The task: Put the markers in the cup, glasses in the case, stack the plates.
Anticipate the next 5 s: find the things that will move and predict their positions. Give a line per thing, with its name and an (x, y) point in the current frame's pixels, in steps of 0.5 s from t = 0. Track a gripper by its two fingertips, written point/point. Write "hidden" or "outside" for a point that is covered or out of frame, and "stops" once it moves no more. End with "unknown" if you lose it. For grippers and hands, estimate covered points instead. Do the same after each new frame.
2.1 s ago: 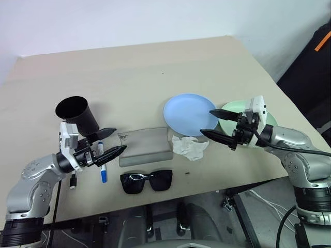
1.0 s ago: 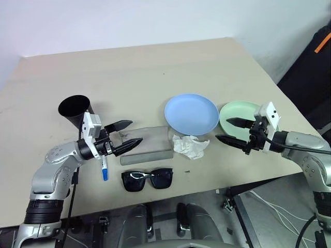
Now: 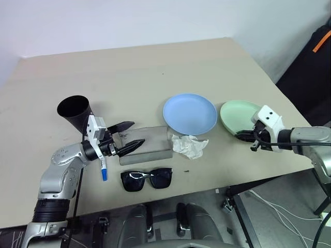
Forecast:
green plate: (249, 122) (228, 114) (200, 107) (192, 114) stops
crumpled white tissue: (190, 147) (190, 147) (190, 147) (190, 147) (190, 147) (190, 146) (188, 136) (187, 126) (188, 119) (190, 112) (190, 111)
left gripper: (135, 123)/(145, 139) (133, 122)/(144, 139) (131, 121)/(143, 137) (130, 123)/(142, 139) (130, 122)/(142, 138) (130, 120)/(142, 136) (129, 122)/(141, 138) (127, 122)/(139, 138) (121, 122)/(135, 137) (116, 122)/(130, 137) (106, 127)/(120, 142)
right gripper: (236, 133)/(234, 136) (220, 126)/(218, 129) (195, 124)/(194, 128) (190, 120)/(188, 136) (193, 129)/(188, 148) (195, 138)/(189, 160) (197, 128)/(194, 140) (198, 115)/(195, 120) (196, 101)/(189, 109) (194, 88)/(183, 99) (168, 121)/(166, 137)

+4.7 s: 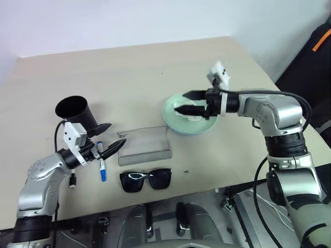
black sunglasses: (147, 180) (147, 180) (147, 180) (147, 180) (146, 183) (143, 160) (140, 139) (141, 144) (143, 148) stops
left gripper: (112, 124)/(127, 139) (101, 130)/(116, 145) (99, 132)/(113, 147) (103, 132)/(118, 147) (106, 134)/(121, 148) (99, 135)/(114, 149) (92, 137)/(108, 150) (90, 137)/(107, 151) stops
right gripper: (182, 96)/(174, 109) (159, 138)/(160, 156) (147, 162)/(154, 180) (145, 173)/(153, 193) (146, 180)/(149, 184) (145, 156)/(146, 161) (143, 134)/(143, 139) (143, 139)/(145, 144) (143, 144)/(147, 149) (136, 126)/(139, 137) (131, 114)/(131, 121)

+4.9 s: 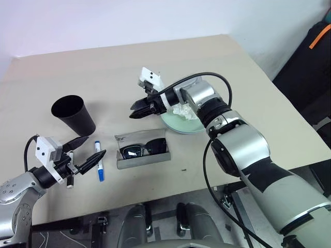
green plate: (187, 112) (187, 112) (187, 112) (187, 112) (187, 112) (190, 113) (196, 115) (200, 116) (202, 116) (204, 116) (205, 116)
crumpled white tissue: (187, 109) (187, 109) (187, 109) (187, 109) (187, 109) hidden hidden (200, 112) hidden (205, 112) (205, 112)
gray glasses case: (143, 149) (143, 152) (143, 154) (143, 154) (143, 154) (146, 154) (151, 155) (155, 155) (156, 156) stops
black-capped marker: (70, 169) (70, 169) (70, 169) (70, 169) (71, 168) (74, 167) (80, 165) (84, 163) stops
blue-capped marker: (99, 161) (99, 161) (99, 161) (99, 161) (100, 160) (103, 159) (108, 158) (111, 157) (112, 157) (114, 156) (115, 156)
left gripper: (88, 137)/(106, 150) (87, 137)/(105, 150) (85, 137)/(103, 150) (81, 135)/(100, 148) (61, 146)/(85, 153) (52, 151)/(77, 155) (50, 153)/(75, 154) (61, 157)/(85, 156) (69, 157)/(92, 155) (73, 154)/(96, 152) (80, 152)/(91, 152)
right gripper: (130, 109)/(129, 117) (138, 133)/(138, 138) (143, 143)/(143, 145) (141, 131)/(141, 133) (147, 112)/(147, 115) (149, 103)/(149, 106) (150, 101)/(150, 103) (151, 101)/(151, 104) (157, 103)/(157, 108) (171, 97)/(169, 112) (181, 94)/(176, 116)

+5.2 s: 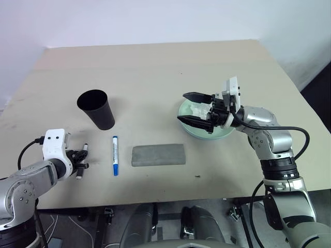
black-capped marker: (82, 161) (62, 151) (62, 110) (62, 68) (82, 75) (91, 90) (99, 107) stops
blue-capped marker: (115, 156) (115, 156) (116, 156) (116, 156) (116, 156) (116, 156) (116, 156) (116, 156) (116, 156) (116, 156) (100, 161)
left gripper: (83, 152)/(87, 152) (62, 143)/(67, 143) (59, 99)/(64, 99) (56, 56)/(62, 56) (77, 64)/(82, 65) (85, 75)/(93, 76) (79, 76)/(99, 82) (65, 84)/(91, 91) (65, 122)/(92, 127) (87, 149)/(110, 147) (99, 151)/(120, 150)
right gripper: (183, 95)/(177, 117) (183, 95)/(177, 116) (185, 93)/(178, 114) (187, 91)/(179, 112) (190, 90)/(181, 111) (192, 90)/(182, 112) (191, 90)/(182, 111) (189, 88)/(179, 109) stops

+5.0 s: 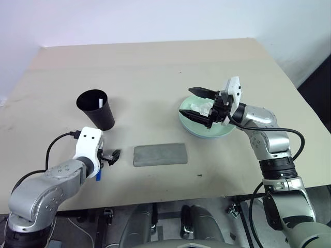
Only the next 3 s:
blue-capped marker: (100, 161) (107, 159) (114, 143) (94, 96) (74, 61) (91, 87) (102, 107)
left gripper: (99, 151)/(120, 150) (108, 148)/(114, 149) (115, 132)/(121, 133) (91, 83)/(98, 84) (68, 47)/(77, 48) (72, 57)/(85, 61) (73, 66)/(96, 72)

